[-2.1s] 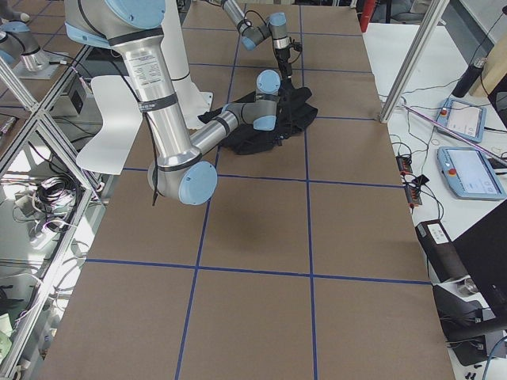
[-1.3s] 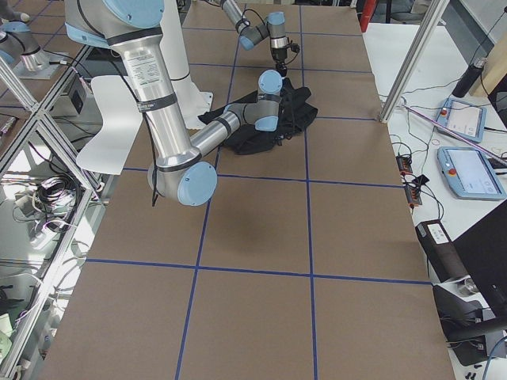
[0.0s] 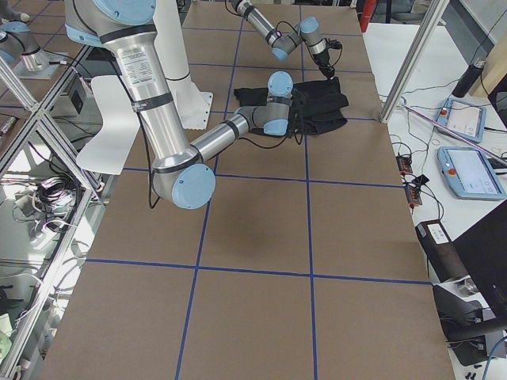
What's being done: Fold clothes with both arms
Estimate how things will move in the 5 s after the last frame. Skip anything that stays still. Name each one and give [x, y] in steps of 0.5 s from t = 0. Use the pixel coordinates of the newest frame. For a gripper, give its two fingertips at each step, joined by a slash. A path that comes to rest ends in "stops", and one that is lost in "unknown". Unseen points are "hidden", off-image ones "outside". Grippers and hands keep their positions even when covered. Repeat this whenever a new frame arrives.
robot's left gripper: [331, 84]/[331, 84] [337, 82]/[337, 83] [339, 77]/[342, 78] [329, 63]/[335, 65] [317, 57]/[322, 59] [313, 55]/[317, 56] stops
robot's right gripper: [285, 91]/[276, 110] [286, 93]/[277, 111] [286, 95]/[278, 114] [294, 93]/[289, 111] [299, 91]/[297, 106] [306, 88]/[306, 102] [308, 92]/[309, 101] [312, 94]/[314, 102] [313, 97]/[315, 105] [314, 101]/[315, 104] [319, 100]/[319, 100]

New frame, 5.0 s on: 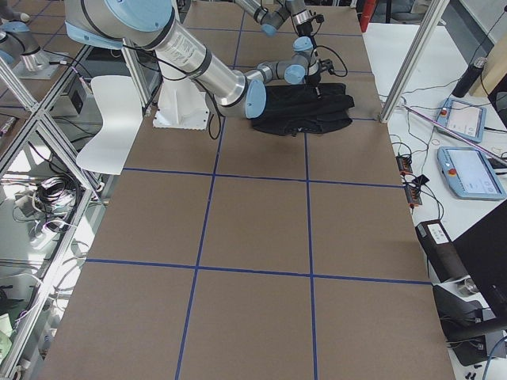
black garment: [298, 108] [302, 112] [306, 116] [309, 119] stops
robot's left gripper: [312, 56]/[316, 57] [312, 56]/[316, 57] [312, 56]/[316, 57] [312, 56]/[316, 57] [300, 65]/[304, 65] [296, 68]/[299, 68] stops
robot's right gripper: [319, 100]/[319, 100] [327, 117]/[327, 118] [334, 134]/[334, 134] [326, 123]/[329, 131] [302, 110]/[305, 124] [277, 103]/[280, 115] [268, 107]/[271, 118] [268, 114]/[270, 120] [270, 117]/[271, 117] [268, 127]/[268, 127] [262, 133]/[263, 136]

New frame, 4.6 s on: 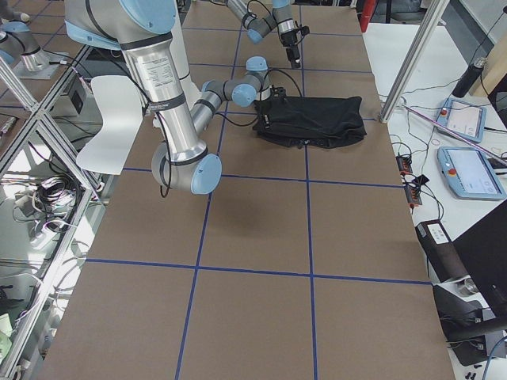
robot's left gripper: [294, 69]/[298, 69] [295, 70]/[298, 69] [292, 72]/[296, 72] [276, 85]/[280, 85] [261, 94]/[265, 96] [259, 99]/[261, 100] stops
robot's right gripper: [267, 130]/[267, 130] [262, 133]/[263, 137] [263, 128]/[266, 139] [269, 115]/[269, 130] [271, 112]/[270, 127] [271, 113]/[270, 128] [271, 118]/[268, 132] [274, 116]/[267, 129] [272, 118]/[265, 130] [269, 124]/[261, 136] [268, 127]/[261, 137]

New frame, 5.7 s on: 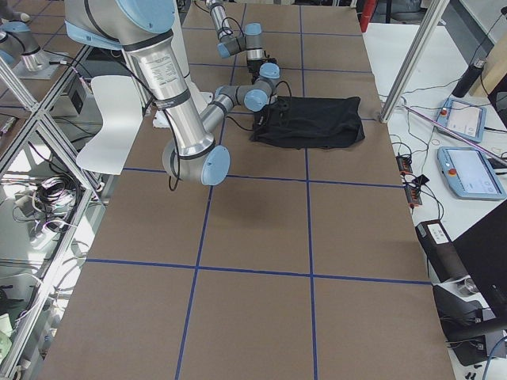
black garment: [307, 122] [293, 120] [281, 117] [277, 114] [284, 112] [291, 111] [292, 113] [294, 116] stops
robot's left gripper: [258, 99]/[258, 99] [253, 92]/[253, 92] [225, 85]/[225, 85] [222, 83]/[222, 83] [249, 69]/[249, 69] [277, 72]/[277, 72] [294, 78]/[294, 78] [299, 83]/[299, 83] [302, 82]/[306, 82] [306, 68]/[315, 67] [305, 61]/[313, 59]
robot's right gripper: [265, 130]/[264, 131] [256, 122]/[255, 124] [239, 114]/[238, 115] [244, 99]/[243, 101] [263, 94]/[262, 95] [286, 100]/[285, 102] [303, 105]/[302, 107] [309, 114]/[309, 116] [316, 107]/[313, 117] [312, 90]/[306, 106] [291, 94]/[285, 108]

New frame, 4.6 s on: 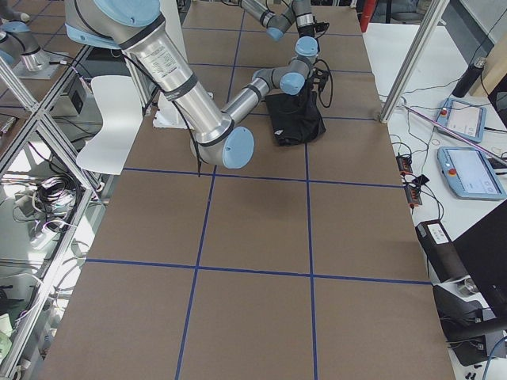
black garment: [295, 117] [295, 117] [296, 118] [300, 120] [304, 121] [308, 122] stops
robot's left gripper: [306, 66]/[315, 65] [304, 60]/[312, 58] [302, 59]/[310, 57] [302, 59]/[310, 57] [302, 59]/[310, 57] [302, 59]/[310, 57] [305, 54]/[312, 53] [311, 36]/[314, 36] [313, 13]/[311, 17] [308, 1]/[304, 8] [298, 2]/[294, 9]
robot's right gripper: [307, 89]/[301, 105] [291, 95]/[285, 109] [296, 108]/[295, 112] [314, 121]/[314, 121] [333, 131]/[333, 131] [339, 130]/[339, 130] [347, 131]/[347, 131] [345, 148]/[346, 153] [334, 166]/[341, 182] [311, 197]/[315, 218] [287, 222]/[286, 246]

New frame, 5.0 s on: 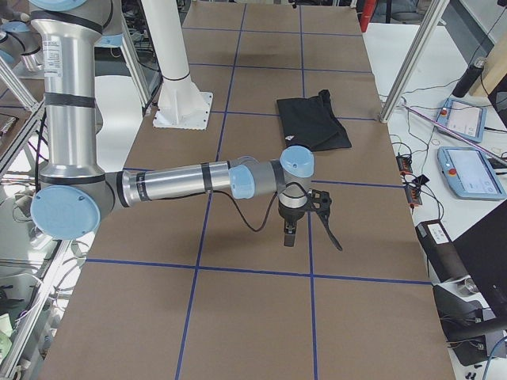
robot's left gripper: [297, 2]/[294, 9] outside/[287, 5] outside outside outside outside outside outside outside outside outside
robot's right gripper: [287, 223]/[286, 247] [267, 229]/[265, 256] [257, 232]/[254, 259] [250, 237]/[248, 264] [255, 234]/[252, 261] [269, 231]/[268, 258] [278, 231]/[277, 258] [288, 231]/[286, 257] [285, 228]/[284, 253] [270, 222]/[267, 248] [268, 224]/[265, 250]

